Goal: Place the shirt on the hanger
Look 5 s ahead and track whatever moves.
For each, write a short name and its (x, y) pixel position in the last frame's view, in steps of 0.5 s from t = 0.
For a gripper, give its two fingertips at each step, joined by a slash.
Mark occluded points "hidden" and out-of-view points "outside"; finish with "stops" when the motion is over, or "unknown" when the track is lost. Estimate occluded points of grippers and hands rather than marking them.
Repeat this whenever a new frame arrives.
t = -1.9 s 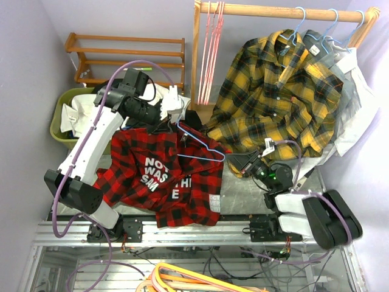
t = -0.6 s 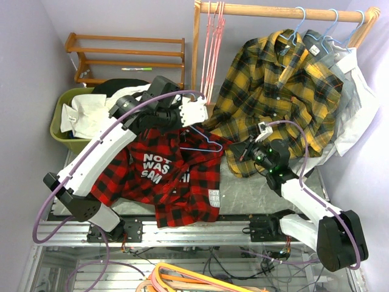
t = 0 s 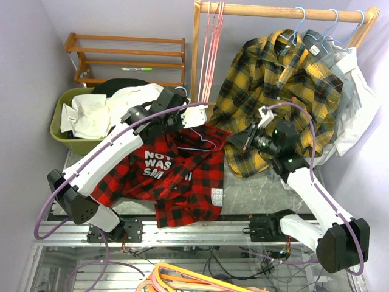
red plaid shirt: (170, 171) (175, 170) (171, 169) (165, 171) (162, 174) (161, 175) (161, 175) (160, 175) stops
light blue wire hanger: (179, 130) (179, 125) (179, 122) (178, 129) (172, 139) (170, 142) (171, 142) (171, 142) (167, 143) stops
robot's left gripper: (168, 119)/(168, 119) (172, 119)/(172, 119) (170, 116)/(170, 116) (172, 123)/(172, 124) (167, 135)/(167, 135) (167, 136)/(167, 136) (168, 136)/(168, 136) (171, 138)/(171, 138) (168, 137)/(168, 137) stops
robot's right gripper: (228, 137)/(228, 137) (220, 129)/(220, 129) (224, 138)/(224, 138) (221, 153)/(217, 157) (216, 139)/(229, 132) (211, 157)/(220, 149) (201, 159)/(205, 151) (199, 154)/(199, 154) (210, 148)/(210, 148) (221, 153)/(213, 149) (198, 177)/(207, 154)

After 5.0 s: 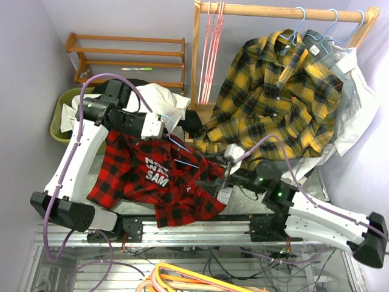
red plaid shirt: (158, 176) (157, 178) (157, 179) (157, 181) (159, 181) (159, 181) (159, 181) (161, 181) (165, 180) (168, 182) (171, 182)
light blue wire hanger: (165, 144) (162, 150) (161, 152) (162, 156) (163, 157) (167, 159) (168, 160) (173, 159) (185, 157) (194, 161) (196, 161)
robot's left gripper: (167, 139)/(167, 139) (163, 145)/(163, 146) (164, 147)/(164, 148) (166, 152)/(166, 152) (167, 154)/(167, 155) (172, 155)/(172, 156) (172, 156)/(172, 156) (171, 157)/(171, 158) (174, 139)/(167, 162) (154, 126)/(155, 148) (138, 141)/(138, 141)
robot's right gripper: (195, 181)/(204, 158) (196, 185)/(207, 162) (195, 196)/(200, 170) (193, 182)/(195, 173) (191, 177)/(191, 176) (178, 165)/(179, 162) (181, 170)/(182, 165) (181, 170)/(181, 169) (199, 163)/(199, 162) (209, 169)/(209, 169) (213, 170)/(213, 169)

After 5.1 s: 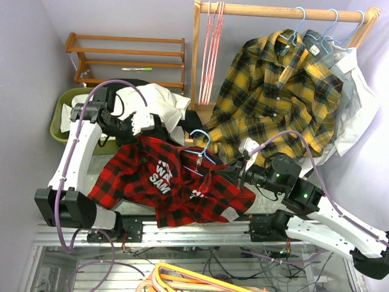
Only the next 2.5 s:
red plaid shirt: (172, 181) (181, 180) (205, 158) (234, 126) (235, 112) (234, 117)
light blue wire hanger: (196, 161) (216, 152) (240, 117) (261, 68) (256, 49) (255, 54)
robot's left gripper: (139, 142)/(139, 142) (124, 101)/(138, 119) (117, 99)/(137, 113) (121, 121)/(139, 133) (121, 120)/(140, 132) (119, 119)/(139, 130)
robot's right gripper: (215, 169)/(215, 168) (223, 171)/(223, 170) (259, 132)/(260, 132) (271, 76)/(272, 76) (268, 54)/(269, 54) (260, 65)/(265, 64)

